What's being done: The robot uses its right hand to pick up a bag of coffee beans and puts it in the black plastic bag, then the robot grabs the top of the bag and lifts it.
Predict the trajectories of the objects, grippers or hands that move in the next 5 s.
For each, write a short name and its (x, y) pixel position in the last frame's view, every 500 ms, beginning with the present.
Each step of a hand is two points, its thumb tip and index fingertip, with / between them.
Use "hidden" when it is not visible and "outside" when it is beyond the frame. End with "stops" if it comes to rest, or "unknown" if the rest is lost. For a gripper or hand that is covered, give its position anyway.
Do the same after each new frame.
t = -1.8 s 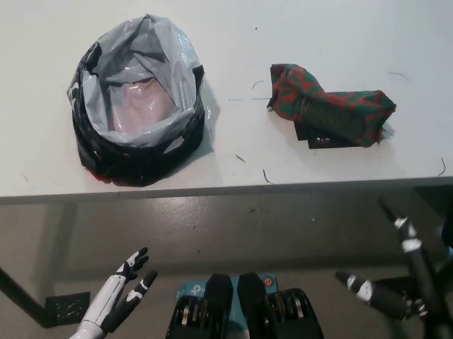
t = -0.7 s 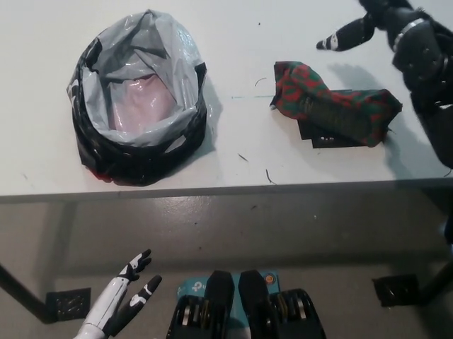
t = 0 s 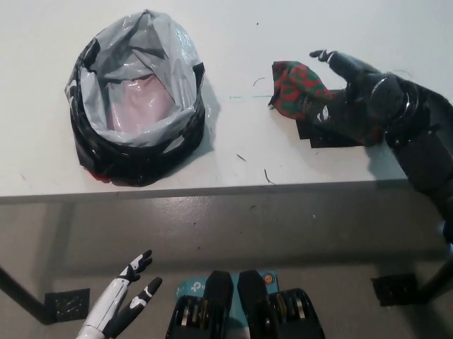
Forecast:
red and green coffee bag: (333, 106) (333, 106) (332, 98) (326, 84) (294, 41) (227, 8) (156, 19) (119, 48) (112, 66) (133, 90) (147, 103)
left robot hand: (160, 279)/(151, 251) (161, 282)/(150, 254) (160, 284)/(150, 256) (160, 285)/(150, 257) (160, 286)/(151, 259) (163, 288)/(153, 260) (172, 290)/(163, 261) (188, 292)/(179, 261) (200, 292)/(191, 258) (205, 290)/(196, 254) (206, 286)/(199, 250)
right robot hand: (316, 120)/(310, 54) (322, 138)/(318, 78) (326, 124)/(331, 73) (322, 103)/(338, 58) (281, 46)/(314, 10) (207, 5)/(246, 0) (139, 14)/(173, 0) (109, 48)/(136, 8) (104, 70)/(132, 21) (108, 78)/(130, 23) (120, 78)/(135, 16)

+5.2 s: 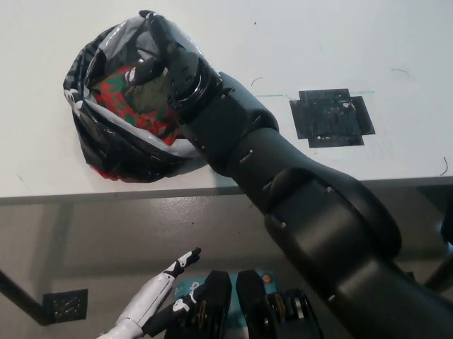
black plastic bag: (142, 100) (142, 100) (142, 100) (142, 100) (142, 100) (142, 100) (142, 100) (142, 101) (140, 101) (133, 91) (132, 76)
left robot hand: (207, 285)/(200, 249) (207, 284)/(200, 249) (208, 287)/(202, 251) (207, 289)/(202, 253) (206, 291)/(200, 257) (207, 293)/(201, 258) (209, 293)/(203, 257) (209, 290)/(204, 254) stops
right robot hand: (125, 77)/(139, 13) (185, 40)/(203, 0) (198, 80)/(216, 14) (190, 108)/(204, 48) (199, 130)/(223, 77) (204, 129)/(229, 86) (205, 117)/(225, 90) (211, 112)/(221, 97) (210, 107)/(223, 96) (196, 57)/(203, 53) (160, 13)/(171, 8)

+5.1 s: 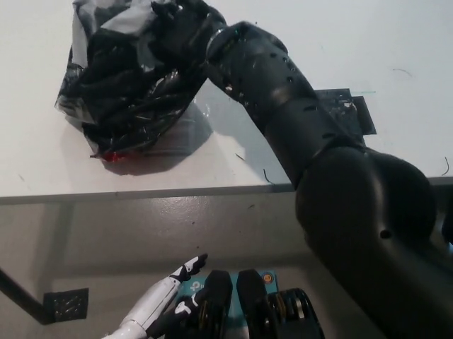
black plastic bag: (132, 73) (146, 63) (160, 34) (170, 7) (188, 33) (203, 61) (211, 72) (215, 70) (221, 69) stops
left robot hand: (210, 289)/(207, 255) (214, 292)/(212, 258) (220, 298)/(217, 265) (221, 304)/(219, 270) (219, 308)/(218, 272) (217, 311)/(216, 275) (214, 314)/(212, 278) (209, 314)/(207, 279) (204, 307)/(202, 274) (200, 286)/(196, 252) (189, 262)/(184, 228)
right robot hand: (152, 5)/(164, 0) (149, 0)/(161, 0) outside outside outside outside (292, 56)/(298, 42) (322, 39)/(328, 18) (366, 0)/(375, 0) outside (356, 74)/(398, 22)

